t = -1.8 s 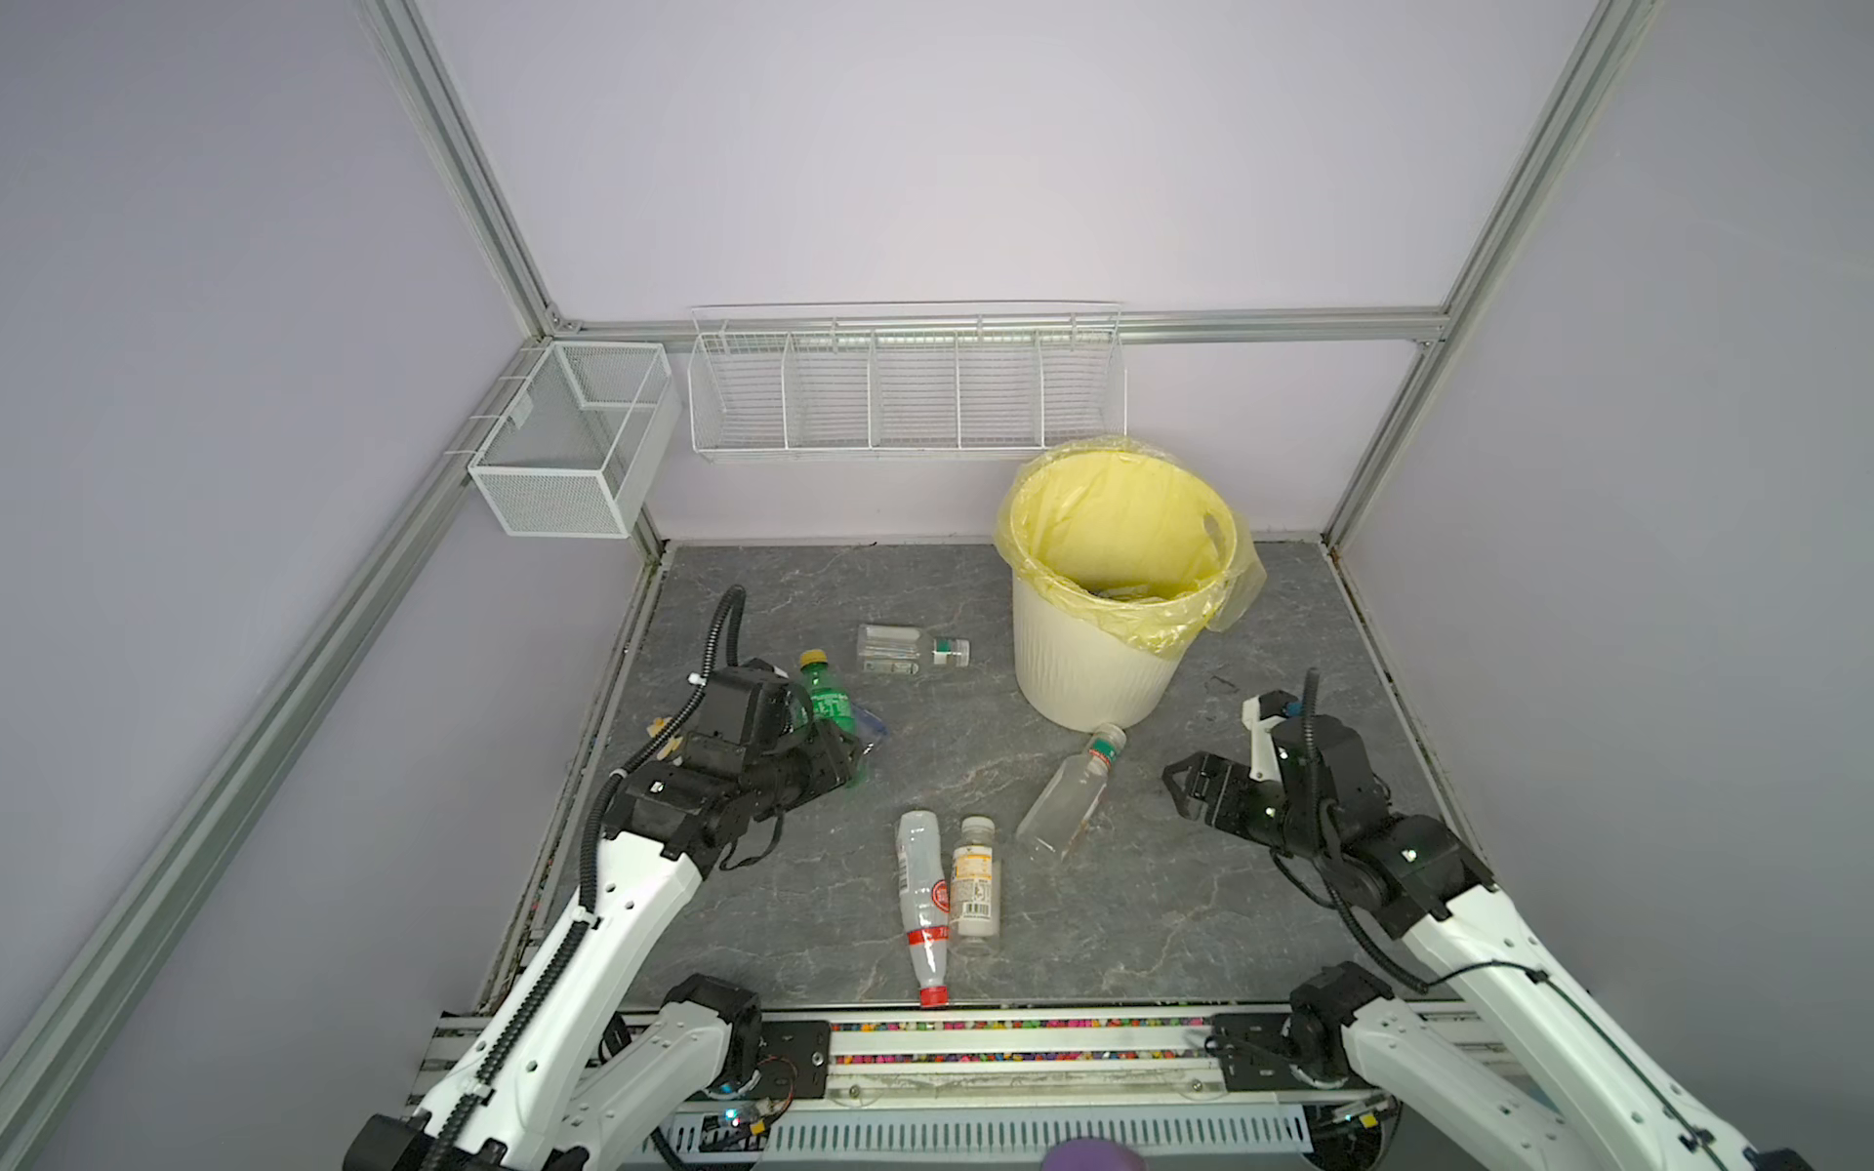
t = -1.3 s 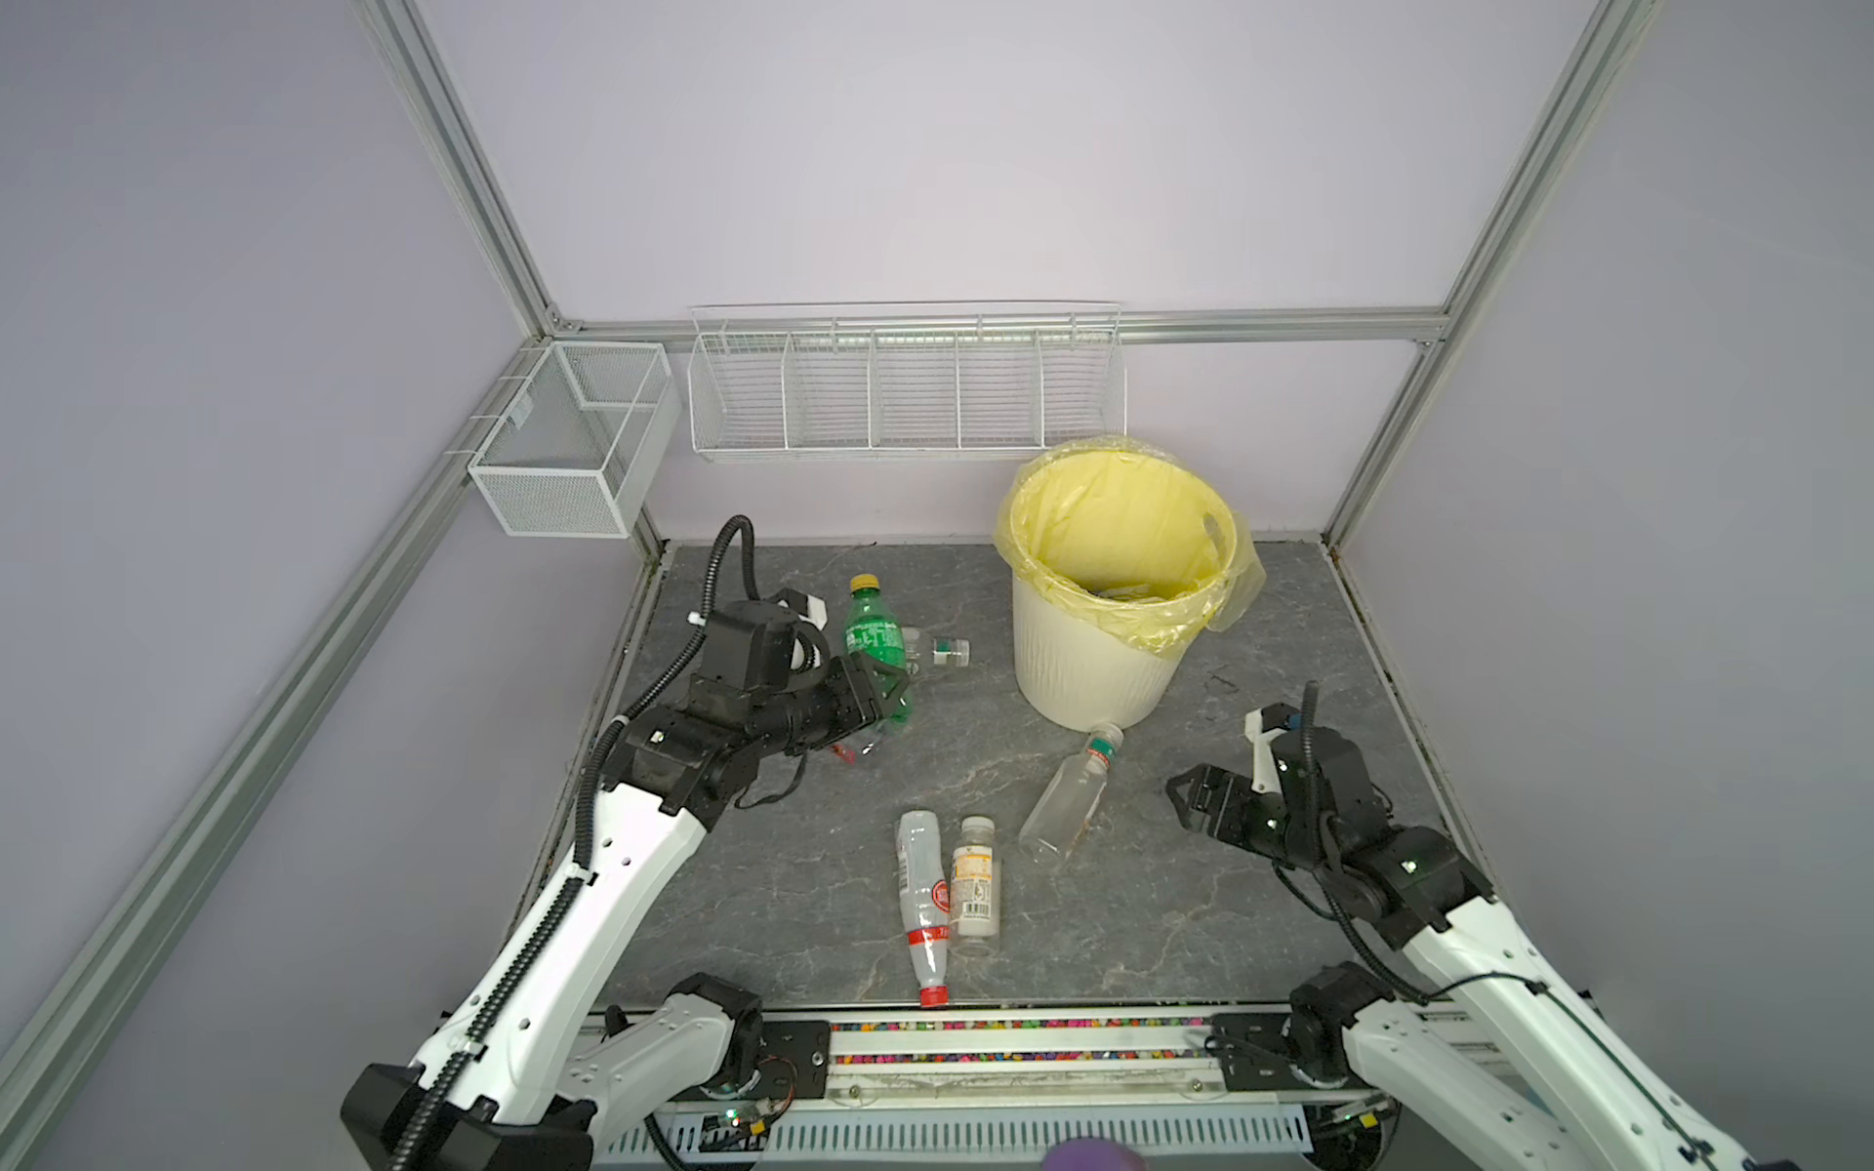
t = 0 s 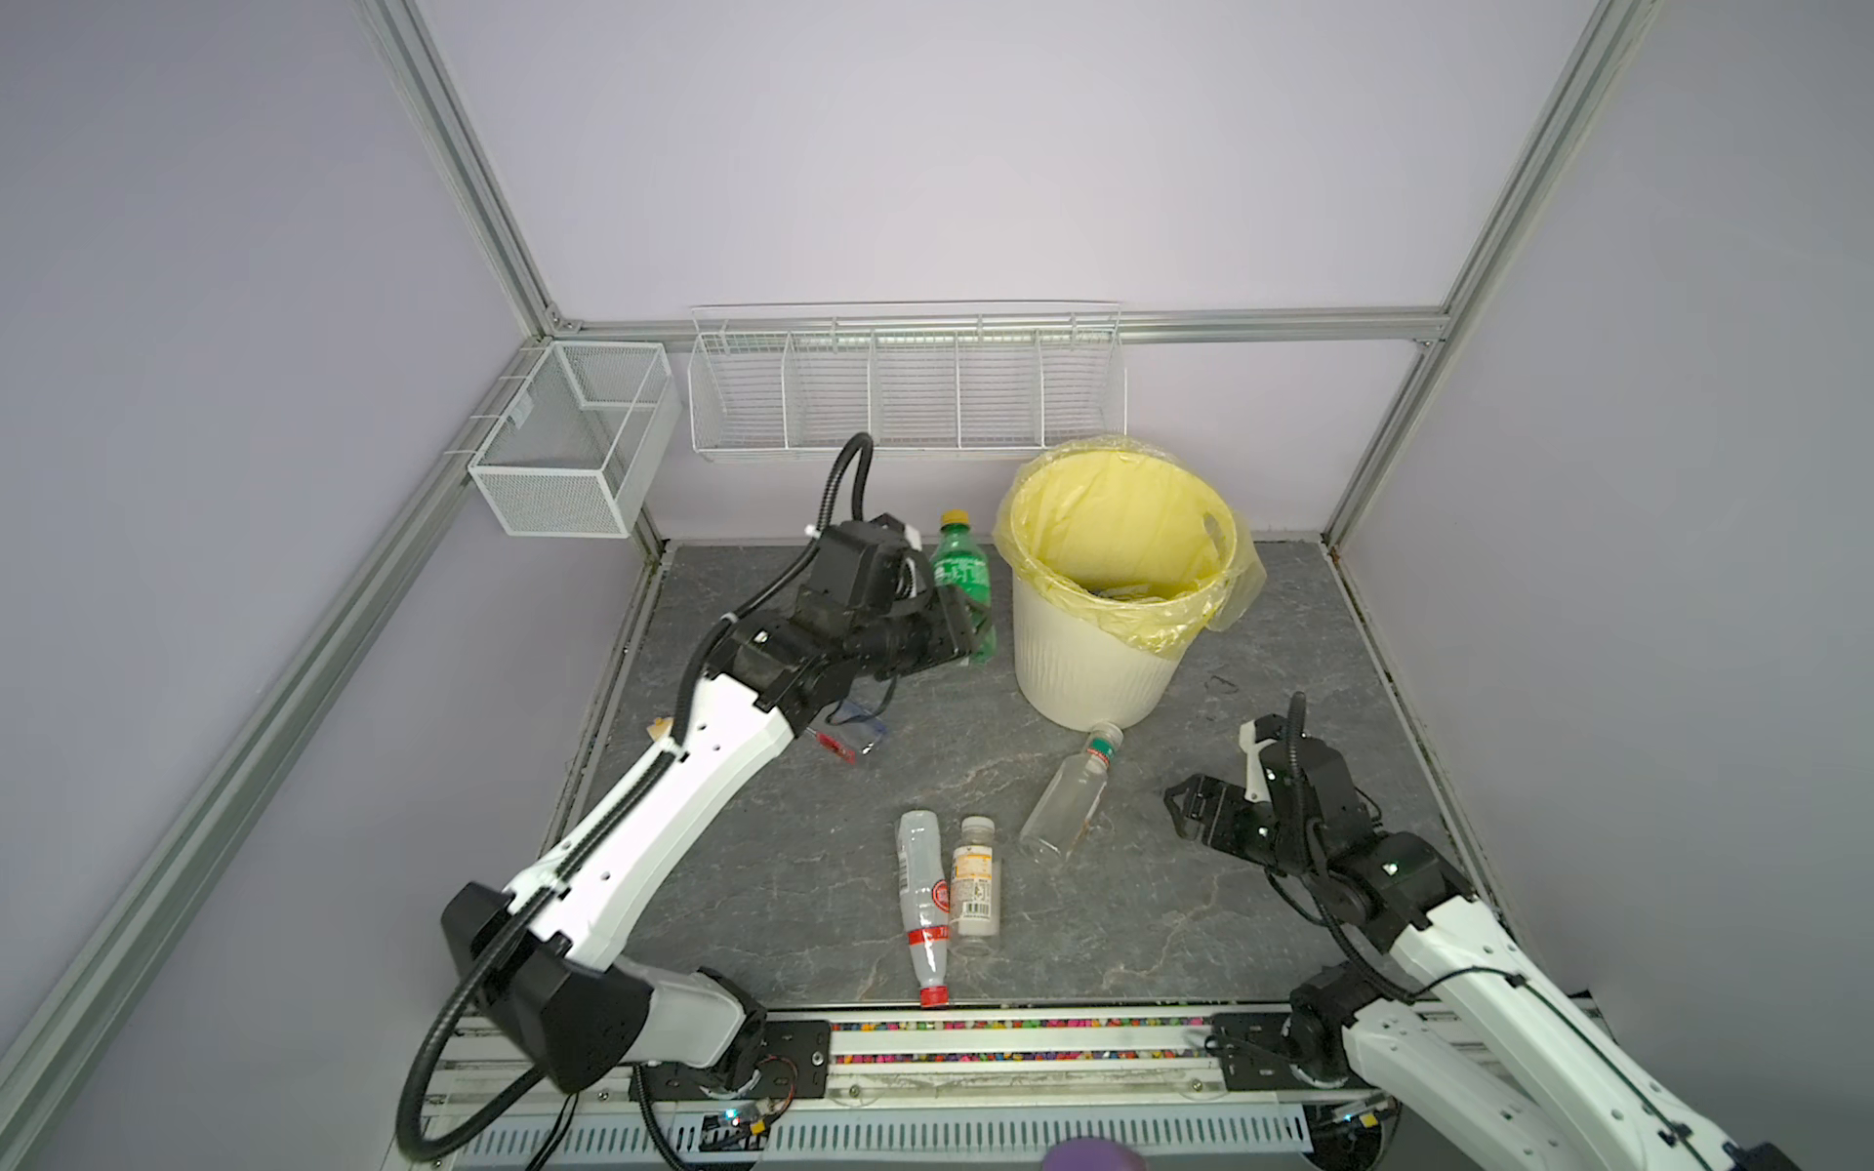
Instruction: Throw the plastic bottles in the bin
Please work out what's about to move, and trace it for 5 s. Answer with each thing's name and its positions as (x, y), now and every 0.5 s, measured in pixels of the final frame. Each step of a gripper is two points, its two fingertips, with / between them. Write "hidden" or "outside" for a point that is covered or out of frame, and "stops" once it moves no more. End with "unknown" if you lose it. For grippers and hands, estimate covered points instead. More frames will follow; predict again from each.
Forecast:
green soda bottle with yellow cap: (963, 588) (1160, 574) (1101, 594) stops
robot's left gripper: (950, 635)/(990, 620) (1071, 513)/(1144, 484) (948, 544)/(1020, 513) (885, 633)/(956, 605) (851, 688)/(925, 665) (840, 741)/(913, 719) (829, 778)/(901, 755) (819, 785)/(893, 761) (806, 825)/(879, 797) (804, 842)/(877, 811) (809, 840)/(880, 810)
robot's right gripper: (1166, 796)/(1224, 816) (1171, 799)/(1229, 819) (1177, 797)/(1234, 823) (1184, 803)/(1238, 841) (1158, 806)/(1217, 840) (1167, 805)/(1226, 846) (1118, 807)/(1181, 843) (1070, 793)/(1133, 828) (1043, 795)/(1106, 830) (1020, 793)/(1083, 825) (1018, 803)/(1083, 834)

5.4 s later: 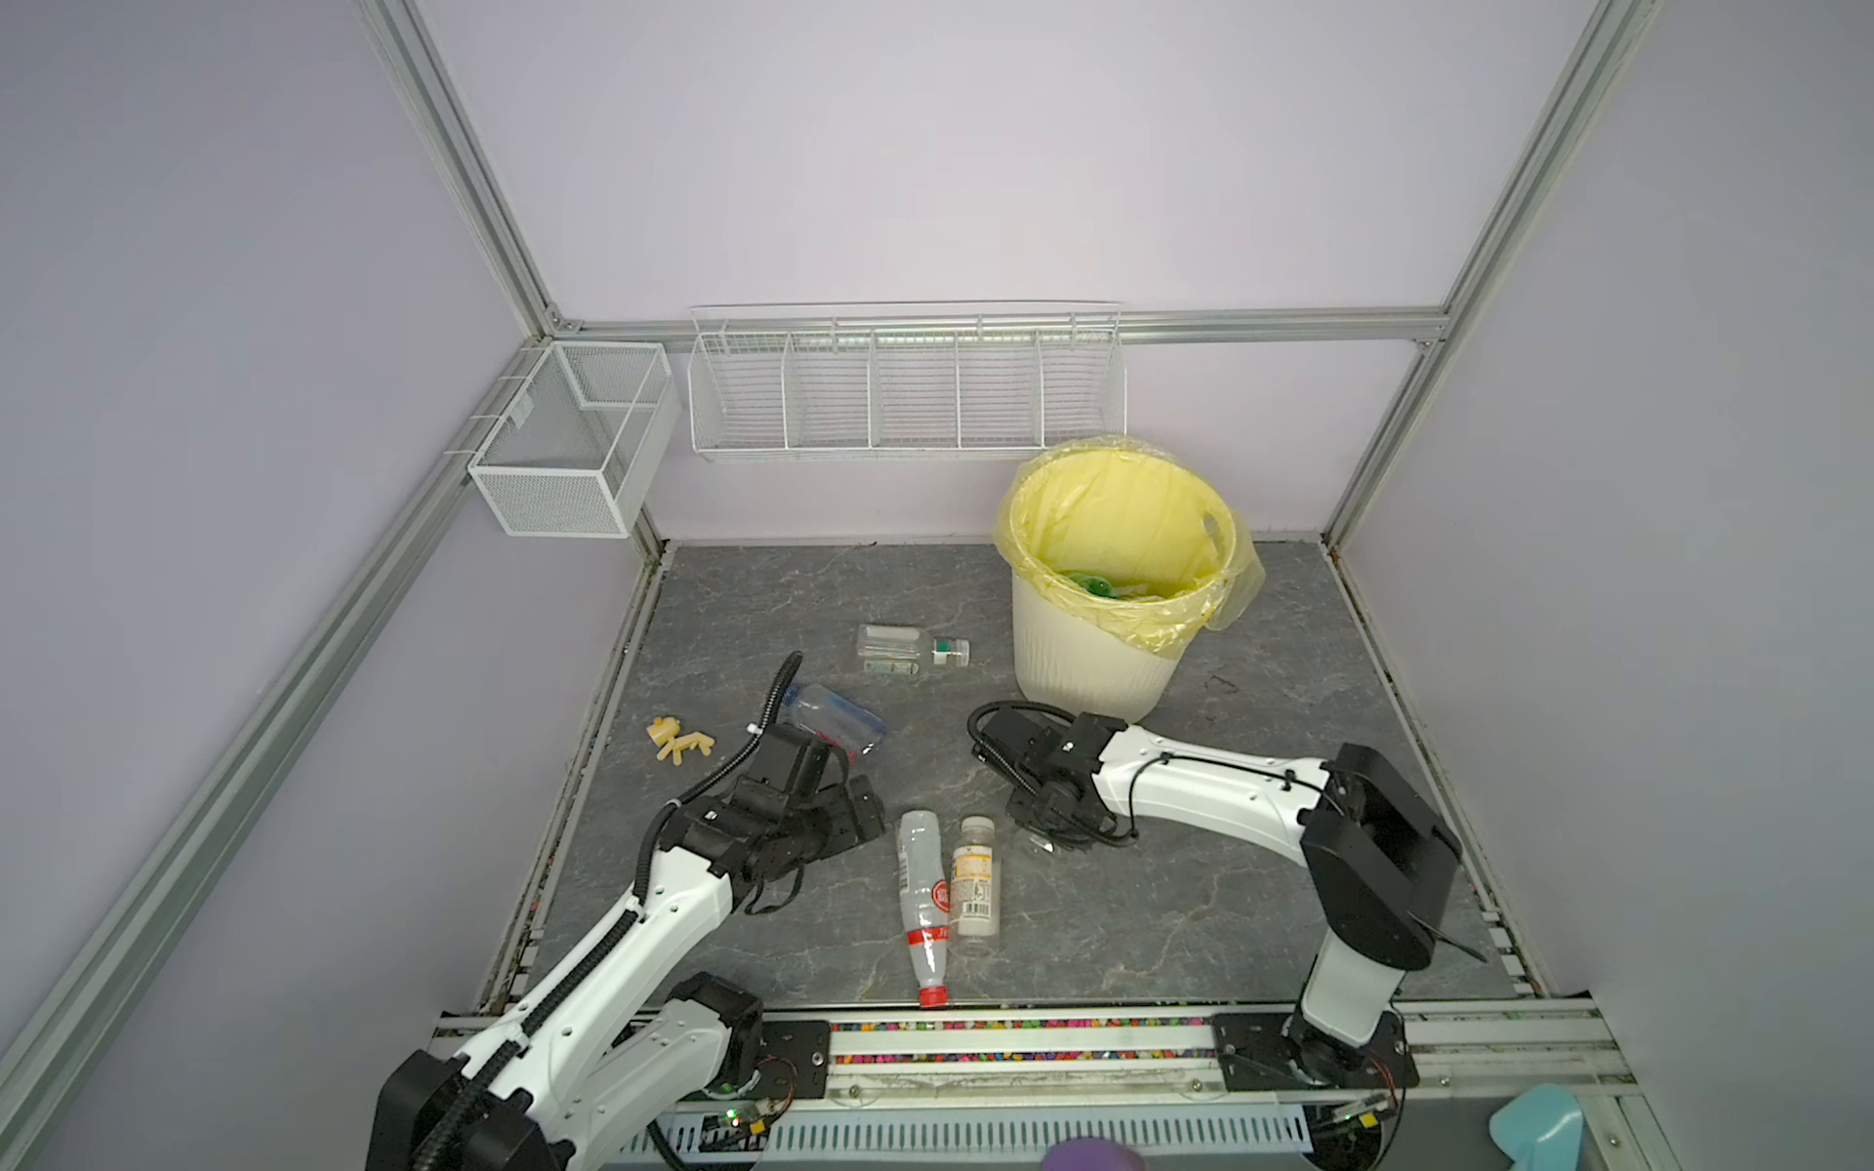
clear bottle with green neck band: (1069, 796) (1072, 796) (1081, 796) (1107, 785) (1142, 764) (1189, 713) (1226, 635) (1214, 569) (1180, 486) (1121, 535) (1075, 574)
robot's left gripper: (809, 840)/(880, 810) (809, 840)/(880, 809) (809, 841)/(880, 810) (813, 835)/(883, 802) (811, 812)/(882, 778) (802, 813)/(874, 779) stops
robot's right gripper: (1037, 815)/(1058, 826) (1033, 819)/(1056, 830) (1048, 827)/(1072, 838) (1084, 829)/(1110, 838) (1121, 814)/(1147, 822) (1165, 767)/(1192, 775) (1209, 676)/(1235, 683) (1196, 649)/(1222, 655) (1145, 530)/(1174, 545) (1118, 478)/(1170, 520) (1162, 572)/(1214, 605)

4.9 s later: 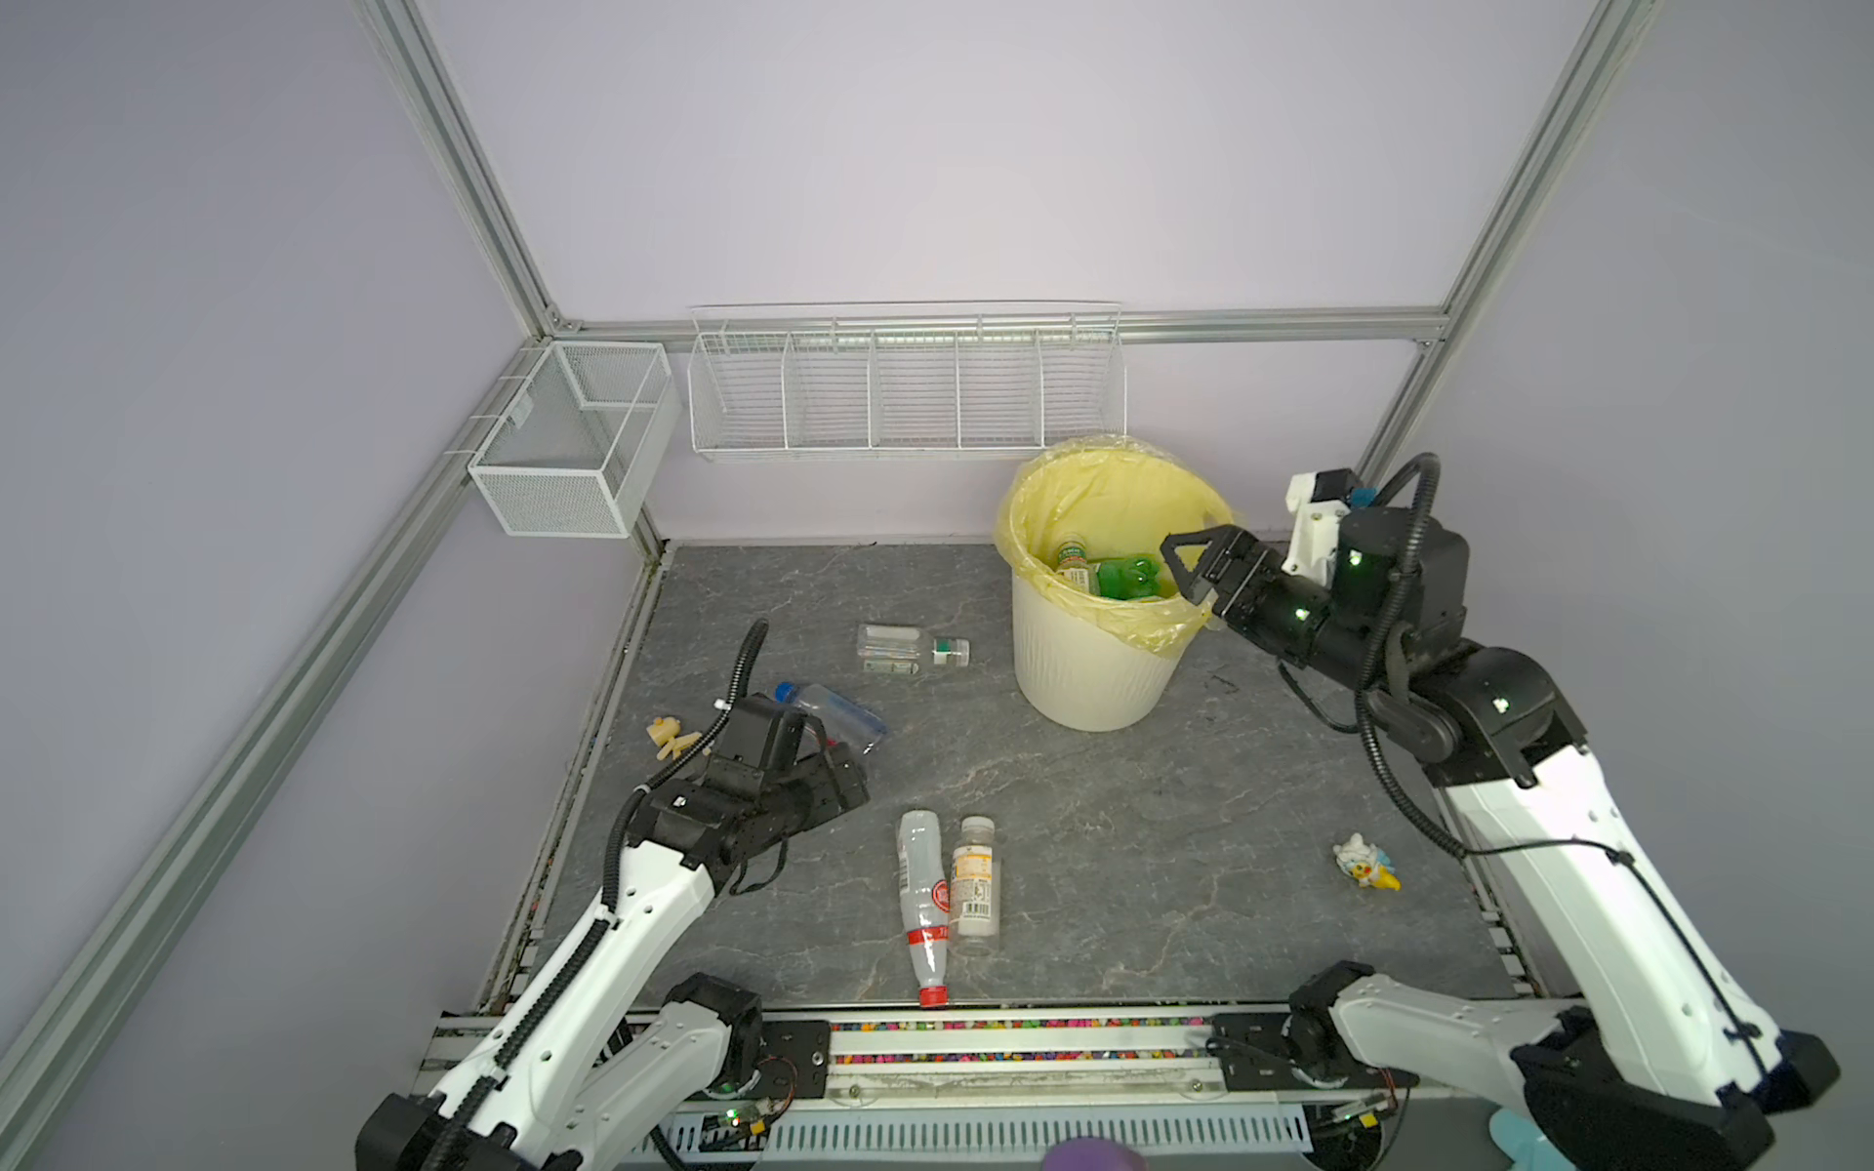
robot's left gripper: (790, 810)/(862, 775) (815, 828)/(881, 793) (827, 865)/(888, 826) (842, 899)/(905, 866) (849, 912)/(909, 885) (867, 935)/(923, 914) (877, 930)/(927, 913) (885, 932)/(934, 919) (898, 931)/(947, 920) (894, 918)/(936, 908) (907, 915)/(940, 908)
robot's right gripper: (1166, 542)/(1216, 578) (1193, 655)/(1248, 682) (1208, 750)/(1266, 769) (1190, 787)/(1247, 805) (1180, 790)/(1235, 809) (1178, 789)/(1232, 809) (1181, 790)/(1234, 811) (1181, 792)/(1234, 814) (1183, 792)/(1238, 815) (1190, 796)/(1244, 819) (1195, 803)/(1250, 826)

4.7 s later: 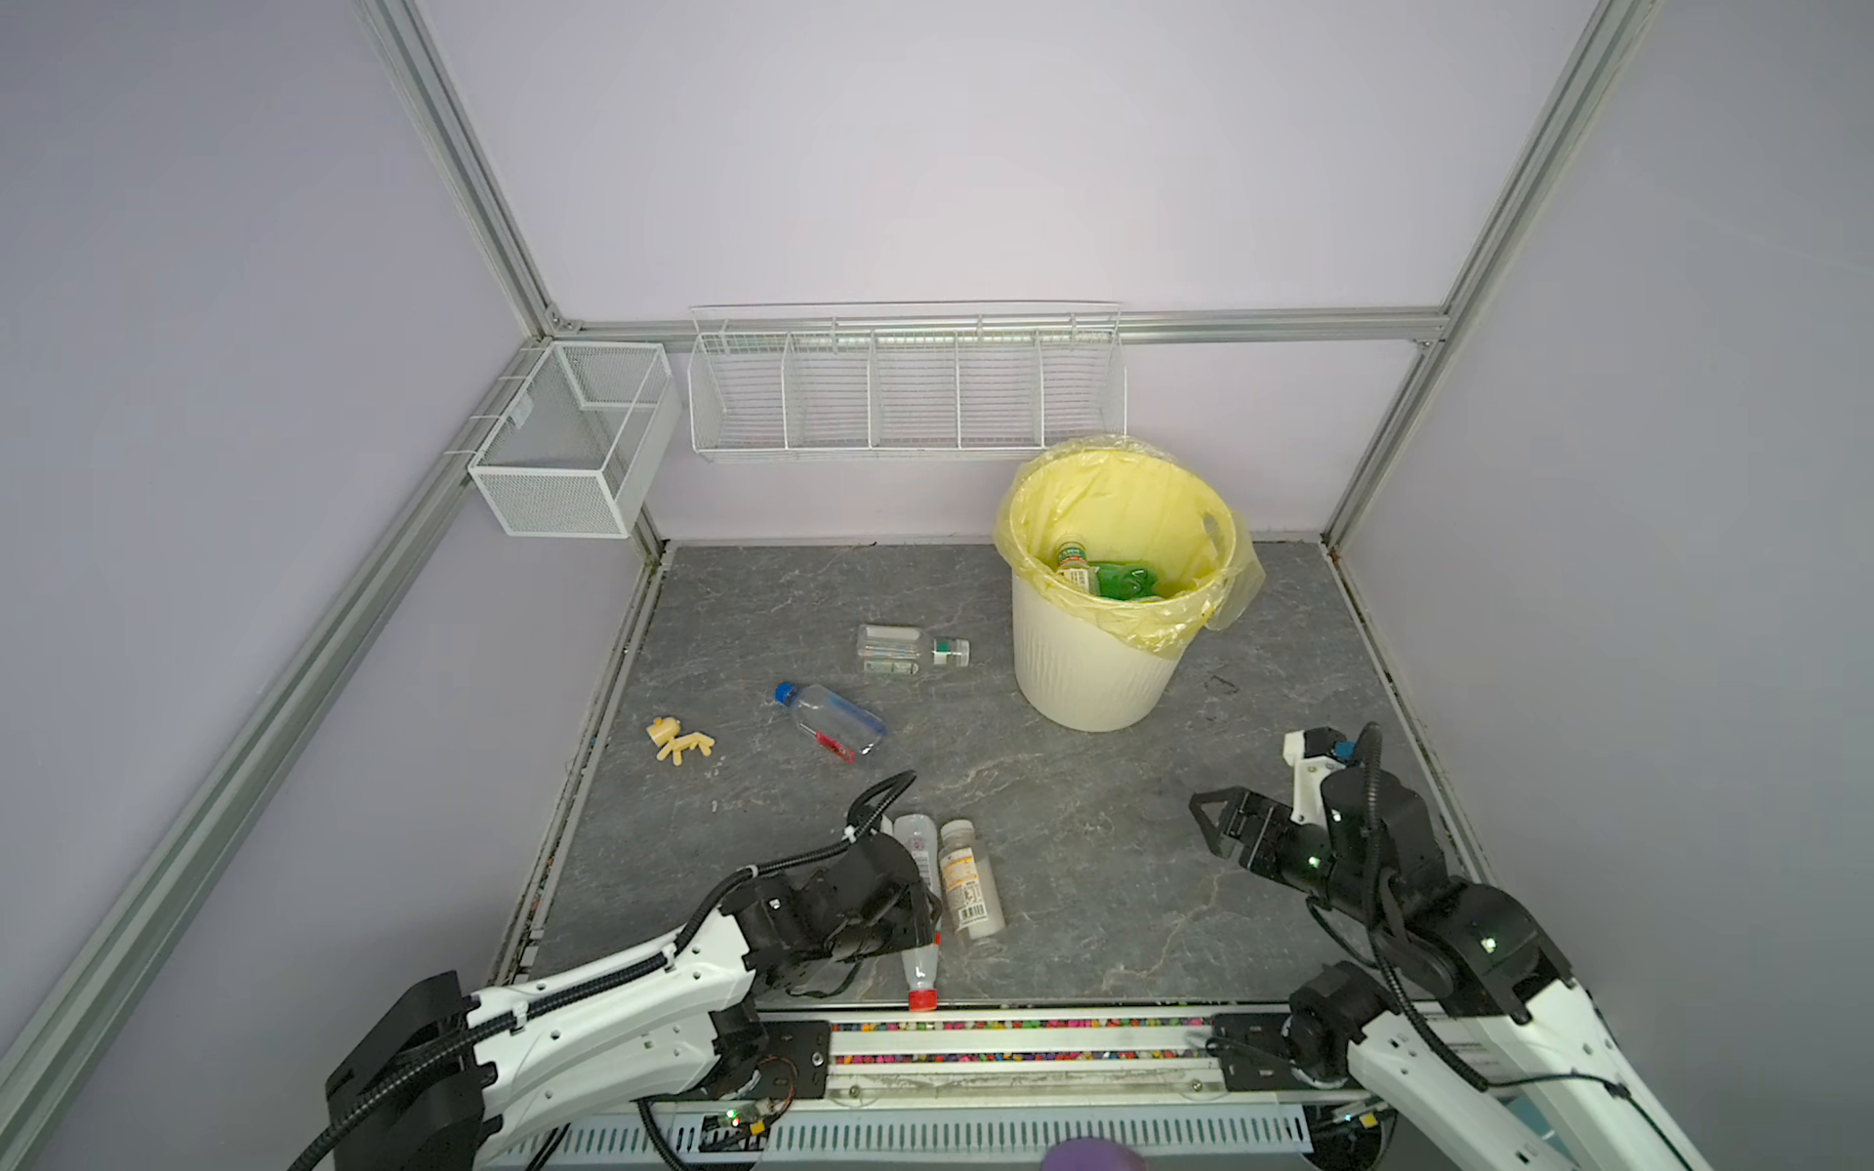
clear bottle with red cap: (917, 908) (917, 908) (917, 890) (928, 823) (962, 751) (1001, 676) (1001, 624) (1046, 567) (1104, 565) stops
robot's left gripper: (897, 919)/(938, 910) (901, 916)/(934, 909) (903, 901)/(936, 894) (906, 833)/(941, 825) (945, 761)/(980, 756) (999, 682)/(1032, 676) (968, 660)/(1000, 650) (1064, 532)/(1107, 513) (1051, 502)/(1113, 461) (973, 548)/(1038, 517) (899, 635)/(961, 605)
robot's right gripper: (1192, 801)/(1247, 823) (1196, 802)/(1252, 825) (1198, 803)/(1253, 826) (1202, 822)/(1258, 847) (1210, 829)/(1266, 858) (1218, 835)/(1274, 867) (1217, 835)/(1274, 867) (1219, 830)/(1276, 862) (1240, 824)/(1299, 855) (1242, 811)/(1306, 839) (1189, 816)/(1249, 835)

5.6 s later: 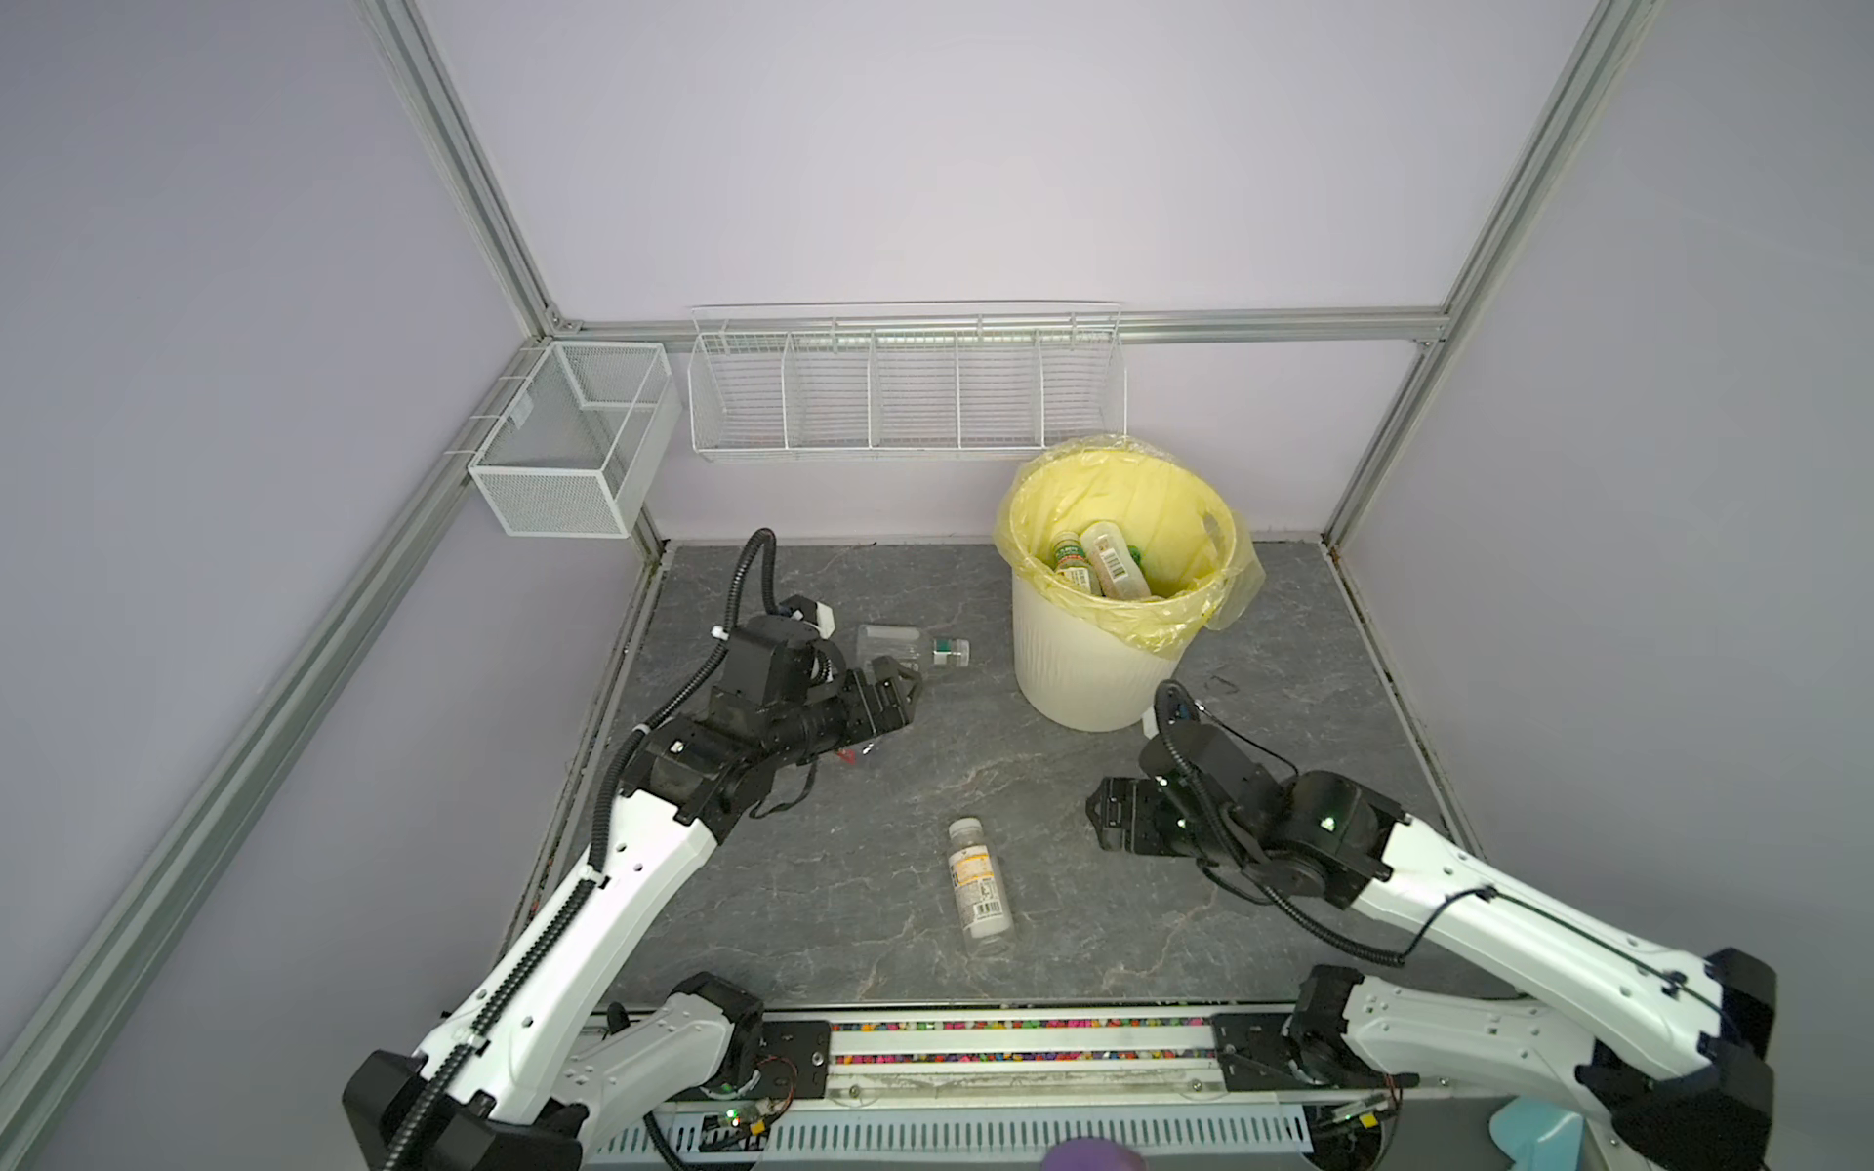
short bottle with orange label and white cap: (978, 878) (978, 878) (978, 878) (978, 878) (978, 878) (978, 878) (978, 878) (998, 858) (1043, 814) (1131, 782) (1215, 770)
robot's left gripper: (850, 707)/(919, 682) (820, 757)/(893, 730) (790, 761)/(861, 728) (781, 774)/(853, 740) (776, 779)/(848, 744) (778, 785)/(849, 750) (784, 786)/(853, 749) stops
robot's right gripper: (1088, 806)/(1156, 811) (1041, 823)/(1110, 822) (981, 868)/(1050, 858) (948, 877)/(1017, 865) (943, 895)/(1002, 880) (949, 894)/(994, 883) (952, 893)/(994, 883) (970, 876)/(1011, 867) (1018, 818)/(1062, 815) (1106, 778)/(1149, 781) (1195, 768)/(1237, 774)

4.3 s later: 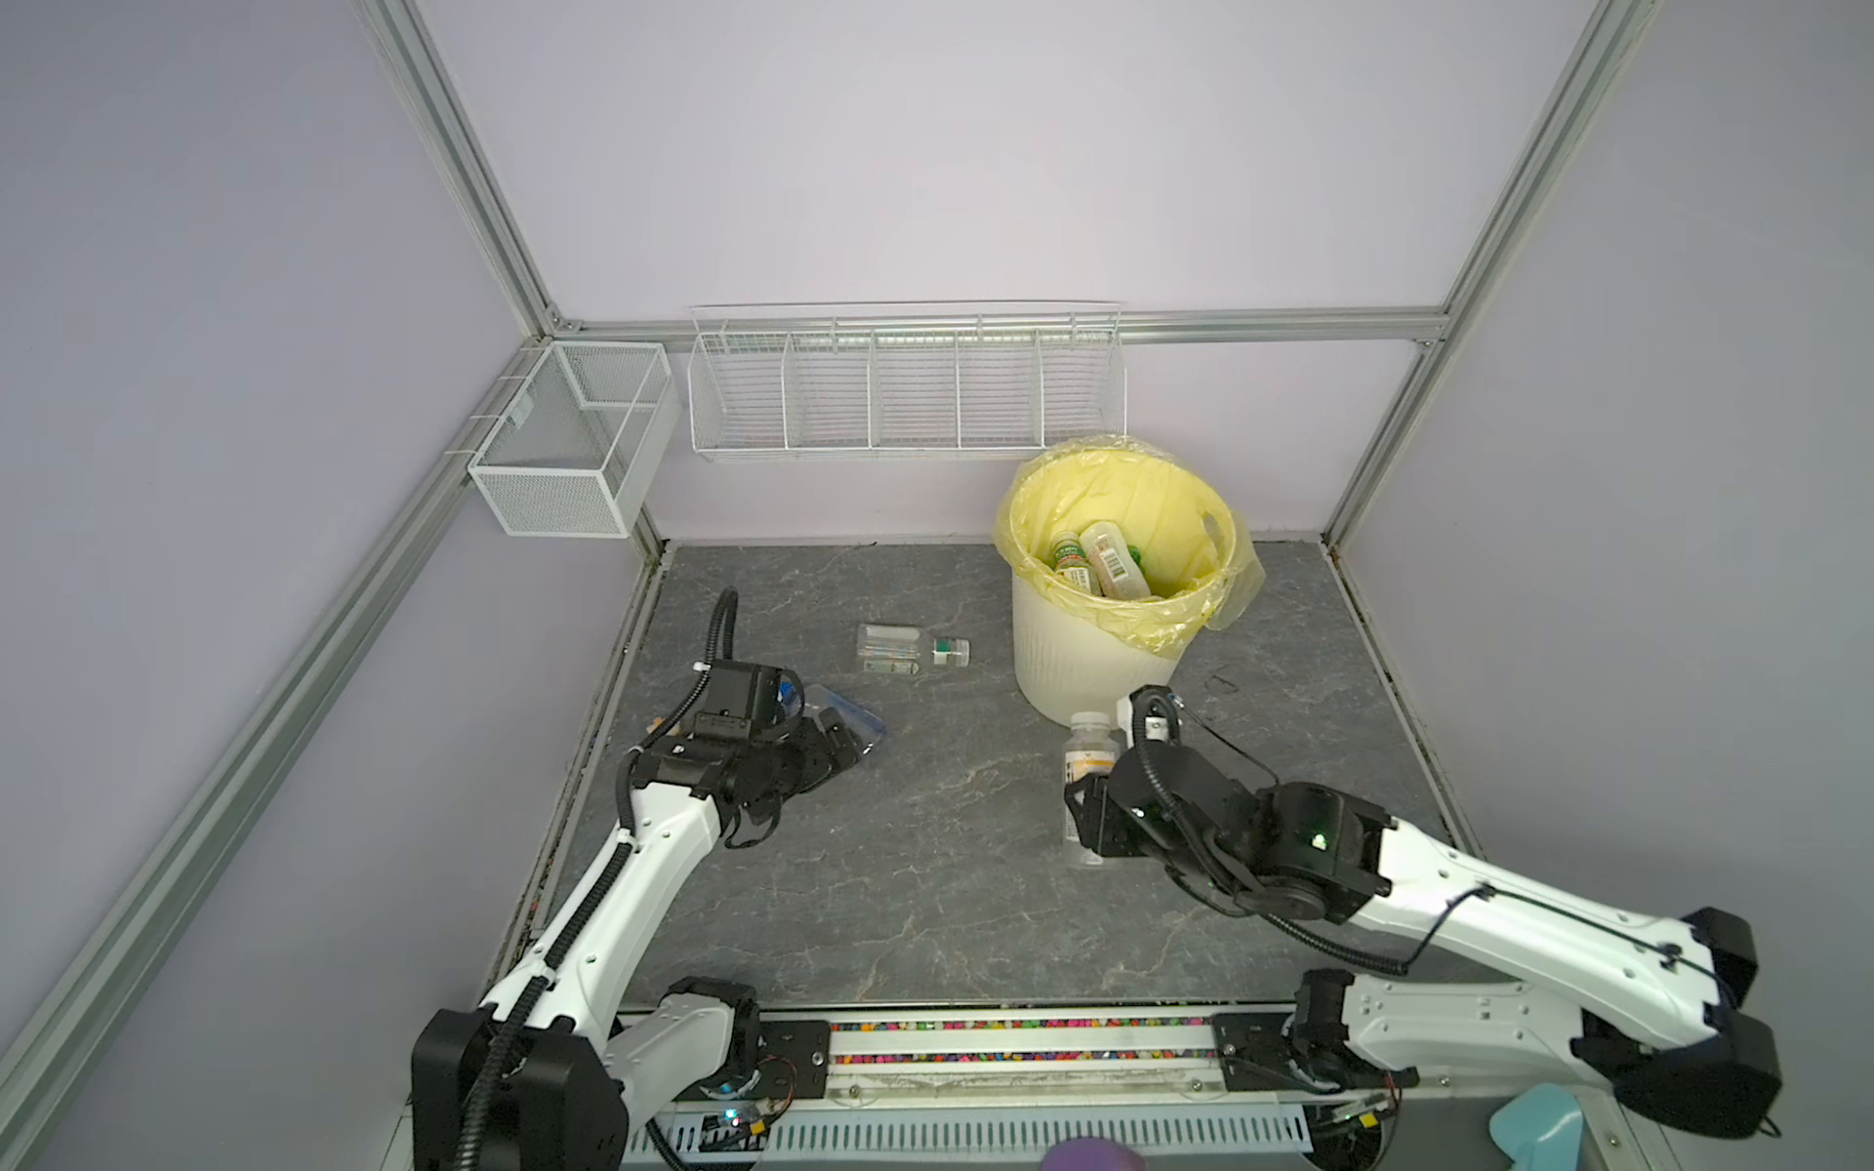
short bottle with orange label and white cap: (1092, 787) (1176, 776) (1239, 777) (1201, 665) (1169, 484) (1095, 548) stops
robot's left gripper: (795, 786)/(859, 744) (796, 786)/(859, 744) (796, 789)/(859, 747) (800, 799)/(862, 755) (808, 794)/(867, 749) (799, 791)/(858, 745) (779, 784)/(839, 734) (756, 791)/(814, 734) (764, 776)/(821, 718) (786, 744)/(841, 691) (801, 739)/(854, 689)
robot's right gripper: (1068, 792)/(1111, 793) (1148, 771)/(1191, 776) (1226, 779)/(1266, 786) (1167, 664)/(1215, 670) (1140, 442)/(1200, 480) (1190, 522)/(1243, 550) (1173, 632)/(1227, 652) (1204, 724)/(1260, 737) (1199, 781)/(1257, 792) (1199, 811)/(1258, 819) (1183, 814)/(1241, 820)

